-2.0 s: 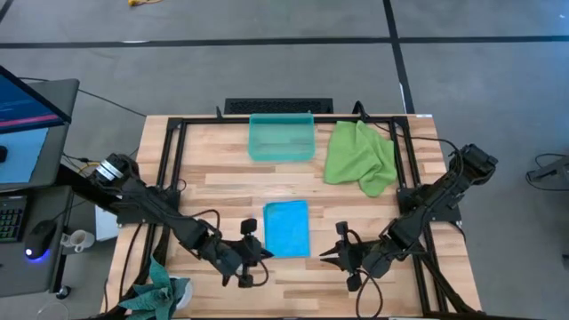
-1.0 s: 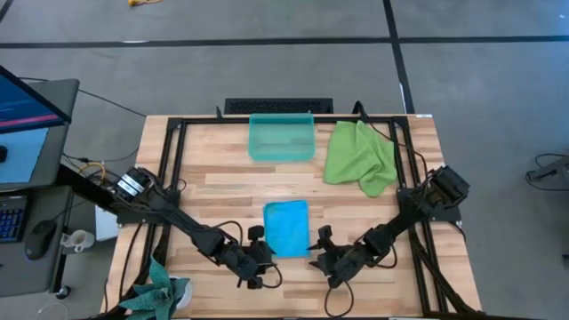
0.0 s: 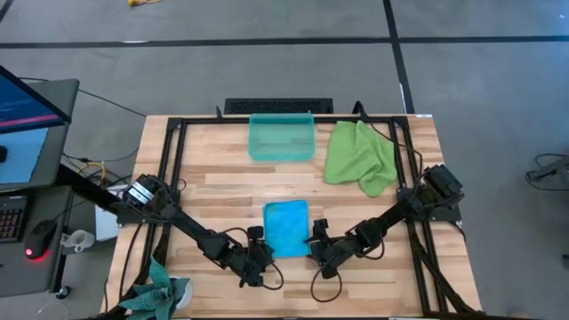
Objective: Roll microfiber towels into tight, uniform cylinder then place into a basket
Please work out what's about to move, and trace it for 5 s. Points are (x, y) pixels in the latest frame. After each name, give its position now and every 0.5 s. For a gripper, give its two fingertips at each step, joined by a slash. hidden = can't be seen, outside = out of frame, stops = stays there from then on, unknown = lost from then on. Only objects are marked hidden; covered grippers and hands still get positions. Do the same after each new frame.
blue microfiber towel: (286, 229) (288, 231) (289, 232) (291, 236) (291, 236) (290, 235) (290, 235) (288, 234) (287, 234) (289, 237) (290, 241)
robot's left gripper: (274, 250)/(274, 259) (274, 249)/(275, 258) (275, 253)/(275, 260) (283, 247)/(284, 250) (284, 247)/(284, 250) (284, 246)/(286, 249) (284, 247)/(285, 249) (284, 247)/(284, 250) (283, 246)/(285, 253) stops
robot's right gripper: (306, 256)/(304, 242) (306, 253)/(305, 245) (307, 255)/(307, 254) (310, 262)/(308, 255) (316, 261)/(313, 248) (312, 273)/(307, 261) (309, 266)/(306, 255) (307, 260)/(305, 250) (307, 254)/(307, 254) (308, 259)/(308, 258) (304, 265)/(304, 265)

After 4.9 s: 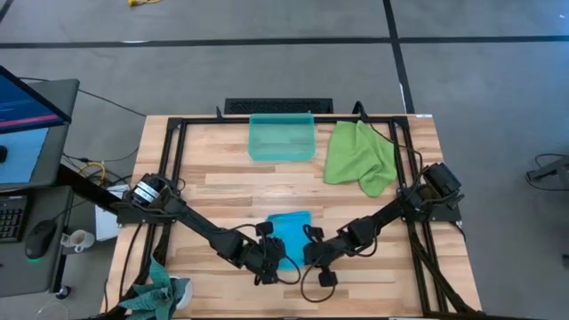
blue microfiber towel: (290, 241) (289, 241) (289, 240) (286, 239) (283, 238) (281, 237) (280, 235) (278, 231) stops
robot's left gripper: (284, 249)/(284, 255) (282, 251)/(283, 257) (283, 254)/(283, 260) (283, 254)/(283, 261) (284, 255)/(284, 262) (292, 243)/(292, 249) (292, 244)/(292, 250) (293, 244)/(293, 250) (291, 242)/(291, 248) (286, 249)/(287, 255) (296, 251)/(297, 258)
robot's right gripper: (305, 265)/(305, 264) (303, 263)/(303, 262) (303, 262)/(303, 262) (304, 255)/(304, 255) (303, 250)/(303, 250) (303, 251)/(303, 250) (301, 246)/(301, 245) (298, 237)/(298, 237) stops

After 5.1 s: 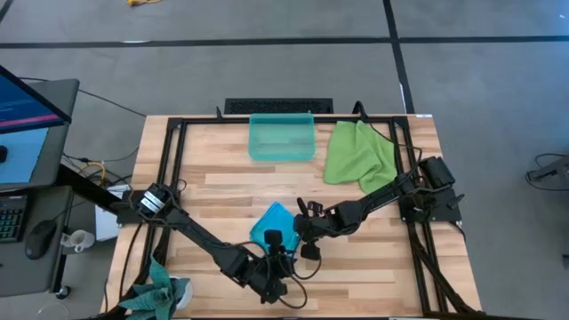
robot's left gripper: (297, 251)/(297, 257) (290, 247)/(292, 253) (282, 249)/(284, 255) (281, 250)/(283, 257) (281, 251)/(283, 257) (280, 250)/(282, 256) (279, 249)/(281, 255) (277, 248)/(279, 254) (272, 245)/(274, 251) stops

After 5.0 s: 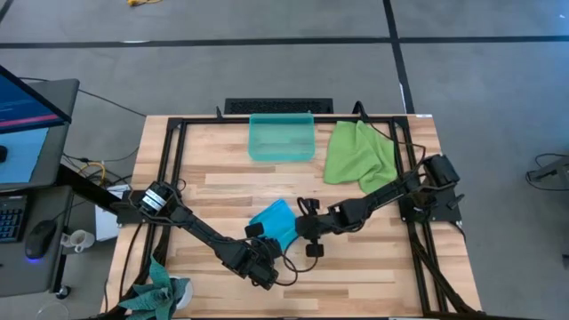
robot's left gripper: (272, 245)/(273, 251) (271, 244)/(273, 250) (271, 244)/(273, 251) (271, 240)/(275, 250) (276, 245)/(278, 253) (279, 242)/(281, 248) (280, 240)/(282, 246) (276, 235)/(279, 240) (276, 239)/(277, 245) stops
robot's right gripper: (298, 232)/(297, 229) (298, 230)/(298, 230) (299, 231)/(299, 230) (299, 231)/(299, 230) (298, 230)/(298, 230) (298, 232)/(298, 231) (298, 234)/(298, 233) (299, 237)/(299, 236) (305, 246)/(305, 245) (303, 247)/(304, 245) (302, 242)/(303, 237)

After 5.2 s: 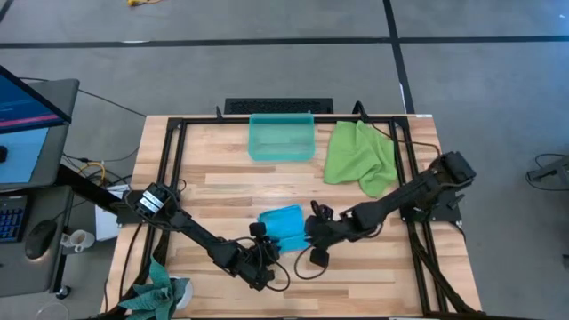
robot's left gripper: (277, 243)/(278, 249) (277, 243)/(278, 249) (277, 243)/(278, 249) (277, 243)/(278, 249) (277, 243)/(278, 249) (276, 243)/(277, 249) (272, 245)/(273, 251) (270, 251)/(270, 256) (269, 247)/(269, 257) (267, 242)/(267, 254) (266, 241)/(267, 249)
robot's right gripper: (305, 242)/(306, 236) (312, 254)/(311, 248) (305, 256)/(302, 246) (304, 251)/(300, 239) (304, 249)/(301, 237) (304, 245)/(303, 234) (302, 242)/(302, 239) (301, 247)/(302, 246) stops

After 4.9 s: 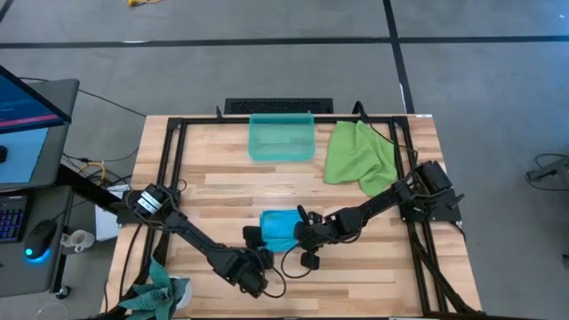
blue microfiber towel: (281, 231) (284, 242) (287, 258) (288, 253) (290, 255) (292, 254) (293, 258) stops
robot's left gripper: (266, 240)/(267, 251) (266, 250)/(266, 251) (266, 274)/(266, 275) (267, 266)/(267, 267) (266, 277)/(266, 278) (268, 266)/(269, 268) (267, 280)/(268, 281) (267, 277)/(267, 278) (267, 274)/(267, 276) (251, 267)/(253, 272) (266, 291)/(265, 296)
robot's right gripper: (302, 248)/(302, 246) (304, 261)/(304, 259) (310, 284)/(309, 282) (310, 274)/(309, 273) (312, 284)/(312, 283) (314, 277)/(314, 276) (319, 290)/(319, 289) (317, 285)/(317, 284) (314, 280)/(314, 279) stops

